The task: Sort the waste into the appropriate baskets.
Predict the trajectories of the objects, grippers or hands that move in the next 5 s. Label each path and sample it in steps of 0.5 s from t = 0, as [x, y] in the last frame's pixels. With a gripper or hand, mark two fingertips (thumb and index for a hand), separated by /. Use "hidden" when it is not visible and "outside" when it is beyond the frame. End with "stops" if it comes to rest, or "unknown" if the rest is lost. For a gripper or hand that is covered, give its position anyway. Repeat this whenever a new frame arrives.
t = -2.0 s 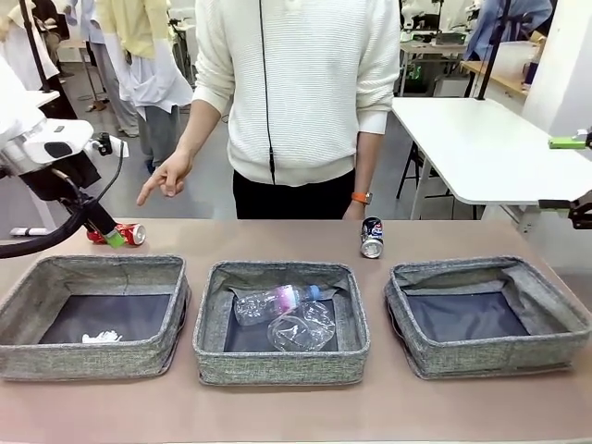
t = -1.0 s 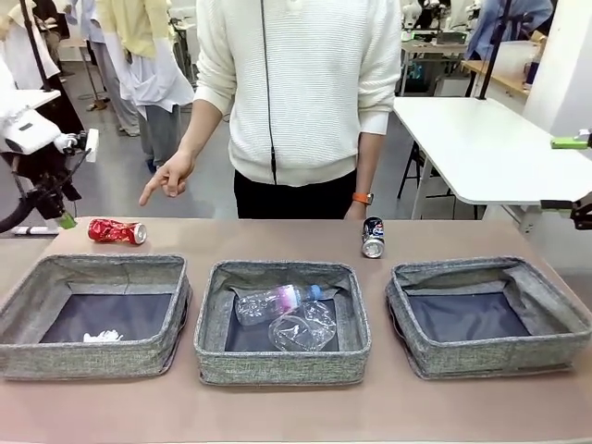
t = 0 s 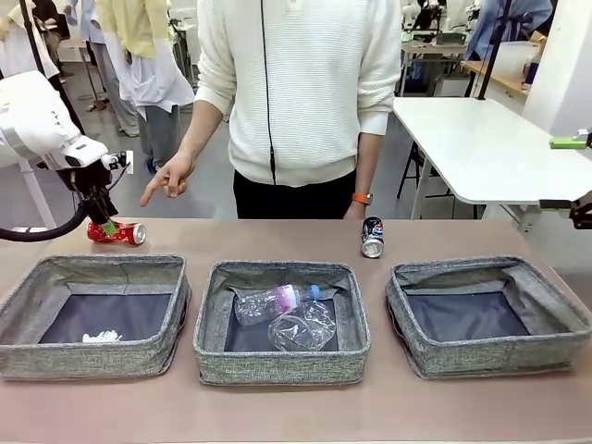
crushed red soda can: [117, 232] [117, 232] [116, 233] [115, 234] [115, 235] [115, 223] [105, 217] [80, 222] [54, 226] [59, 210] [102, 160]
hand on the left: [173, 195]/[142, 205] [173, 195]/[142, 206] [173, 195]/[143, 207] [173, 196]/[143, 207] [173, 196]/[143, 207] [171, 196]/[145, 207] [176, 200]/[153, 211] [191, 210]/[174, 222] [206, 221]/[194, 232] [213, 225]/[204, 236] [224, 225]/[215, 237]
hand on the right: [344, 225]/[352, 237] [343, 225]/[352, 237] [342, 225]/[350, 237] [341, 225]/[349, 237] [339, 225]/[348, 237] [335, 225]/[343, 237] [331, 225]/[339, 237] [328, 225]/[336, 237] [325, 224]/[333, 236] [326, 223]/[334, 235] [336, 224]/[344, 236]
robot's left gripper: [111, 235]/[114, 217] [114, 242]/[116, 225] [115, 242]/[117, 227] [115, 243]/[116, 239] [114, 243]/[115, 238] [115, 242]/[116, 237] [103, 208]/[101, 203] [60, 211]/[64, 208] [49, 245]/[56, 238] [52, 234]/[58, 228] [105, 178]/[109, 172]

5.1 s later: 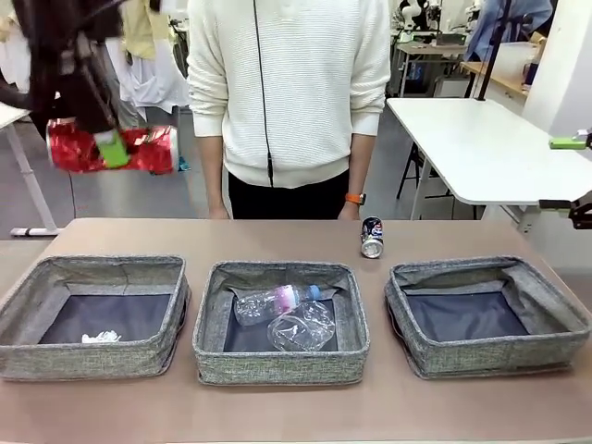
crushed red soda can: [113, 148] [183, 91] [202, 84] [220, 77] [210, 79] [223, 59] [273, 51] [299, 54] [290, 72] [281, 91] [281, 91]
hand on the left: [228, 226]/[218, 237] [242, 226]/[233, 237] [245, 226]/[236, 237] stops
hand on the right: [339, 225]/[347, 237] [350, 227]/[357, 239] [353, 227]/[360, 239] [355, 228]/[363, 240] [355, 228]/[363, 240] [355, 228]/[363, 240] [355, 228]/[363, 240] [355, 228]/[362, 240] [355, 228]/[362, 240] [354, 228]/[362, 240] [363, 227]/[370, 238]
robot's left gripper: [116, 165]/[120, 159] [230, 88]/[213, 87] [234, 87]/[216, 86] [236, 88]/[217, 87] [232, 90]/[211, 89] [253, 65]/[227, 73] [310, 25]/[287, 43] [310, 82]/[286, 93] [294, 102]/[269, 110] stops

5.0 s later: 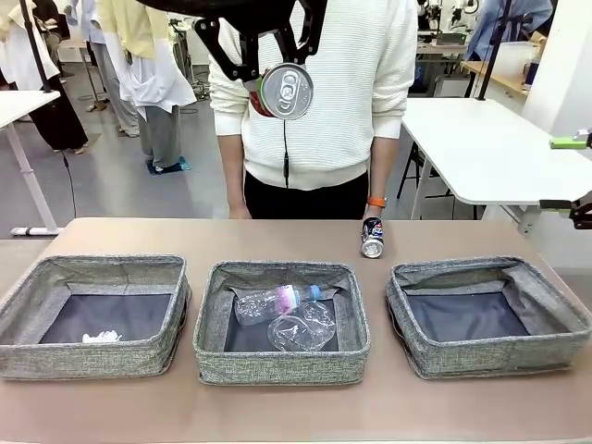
crushed red soda can: [281, 91] [281, 91] [281, 91] [281, 91] [281, 91] [387, 173] [434, 208] [458, 231] [461, 262] [474, 309] [468, 308]
hand on the left: [250, 225]/[240, 236] [250, 225]/[240, 236] [249, 224]/[240, 235] [249, 223]/[239, 234] [248, 222]/[237, 233] [248, 223]/[237, 234] [249, 223]/[238, 234] [248, 222]/[238, 233] [247, 222]/[237, 233] [246, 222]/[235, 233] [238, 222]/[228, 234]
hand on the right: [363, 227]/[370, 238] [399, 217]/[409, 226] [409, 208]/[432, 222] [420, 198]/[456, 217] [415, 200]/[450, 221] [417, 203]/[452, 223] [419, 202]/[454, 223] [418, 200]/[451, 222] [416, 198]/[448, 220] [405, 194]/[434, 213] [354, 189]/[370, 194]
robot's left gripper: [296, 101]/[271, 109] [296, 101]/[271, 109] [296, 101]/[271, 109] [296, 101]/[271, 109] [296, 102]/[271, 109] [399, 172]/[375, 178] [447, 208]/[428, 212] [484, 246]/[464, 250] [485, 239]/[451, 245] [495, 232]/[443, 241] [476, 218]/[419, 227]
robot's right gripper: [538, 203]/[548, 146] [538, 203]/[548, 146] [538, 203]/[548, 146] [538, 203]/[548, 146] [538, 204]/[548, 147] outside outside outside stops

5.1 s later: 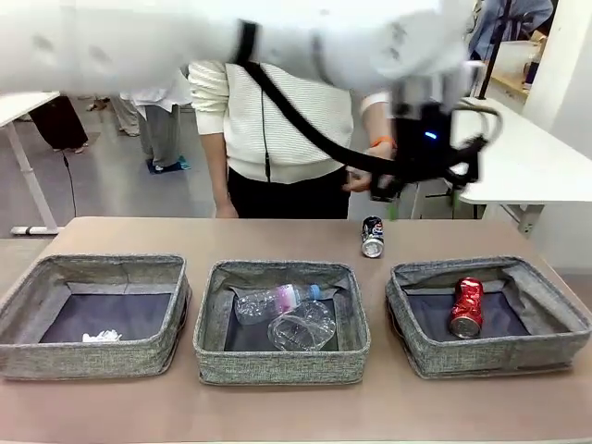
hand on the left: [237, 222]/[227, 234] [216, 221]/[205, 232] [213, 222]/[204, 233] [215, 223]/[205, 234] [225, 224]/[216, 235] [237, 224]/[228, 235] [240, 224]/[231, 235] stops
hand on the right: [344, 188]/[357, 190] [337, 219]/[344, 230] [331, 220]/[339, 231] [333, 221]/[341, 232] [342, 222]/[350, 233] [352, 222]/[361, 233] [350, 219]/[359, 228] [349, 193]/[354, 204] [350, 175]/[356, 192] [350, 173]/[363, 195] [350, 172]/[370, 199]
robot's left gripper: [458, 210]/[400, 219] [279, 191]/[225, 208] [148, 162]/[117, 214] [40, 142]/[64, 207] [53, 141]/[68, 207] stops
robot's right gripper: outside outside [476, 221]/[481, 162] [481, 216]/[487, 159] [480, 217]/[485, 160] [480, 217]/[485, 160] [480, 217]/[485, 160] [480, 217]/[485, 160] [480, 217]/[485, 160] [480, 217]/[485, 160] [476, 217]/[474, 165]

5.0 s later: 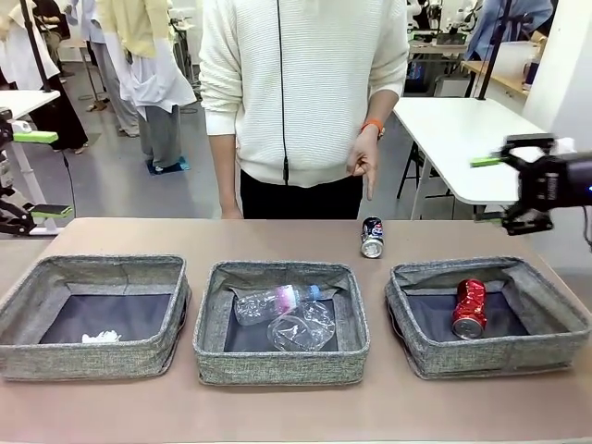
hand on the right: [350, 172]/[370, 199] [350, 172]/[371, 199] [350, 172]/[370, 199] [348, 172]/[367, 200] [350, 171]/[369, 199] [346, 170]/[365, 199] [345, 170]/[364, 199] [344, 171]/[364, 200] [344, 172]/[364, 200] [343, 172]/[364, 201] [339, 186]/[356, 209]
robot's right gripper: [476, 217]/[474, 165] [406, 216]/[373, 187] [402, 220]/[366, 198] [405, 235]/[368, 217] [405, 234]/[369, 220] [387, 252]/[354, 240] [386, 251]/[354, 240] [383, 252]/[361, 245] [377, 250]/[367, 246] [377, 250]/[367, 246] [409, 240]/[399, 233]

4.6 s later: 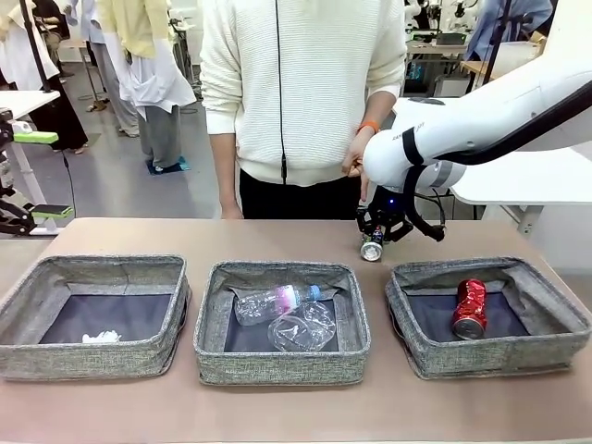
black Pepsi can: [373, 241] [358, 238] [344, 234] [328, 224] [309, 203] [291, 182] [272, 148] [252, 114] [251, 74] [273, 42] [286, 31]
hand on the left: [242, 223]/[232, 234] [233, 223]/[223, 234] [223, 224]/[214, 235] [218, 224]/[208, 235] [218, 225]/[209, 236] [218, 226]/[209, 237] [227, 225]/[218, 236] [235, 224]/[226, 235] [240, 223]/[231, 234] stops
hand on the right: [343, 172]/[364, 201] [338, 189]/[354, 211] [333, 206]/[344, 222] [330, 218]/[338, 229] [331, 220]/[340, 232] [333, 223]/[342, 234] [341, 224]/[350, 235] [349, 224]/[358, 235] stops
robot's right gripper: [378, 250]/[368, 247] [416, 233]/[407, 225] [343, 245]/[333, 233] [352, 238]/[342, 226] [349, 240]/[338, 228] [304, 194]/[285, 189] [303, 150]/[280, 153] [265, 113]/[239, 115] [268, 84]/[242, 84] [312, 35]/[286, 33] [306, 41]/[279, 40]

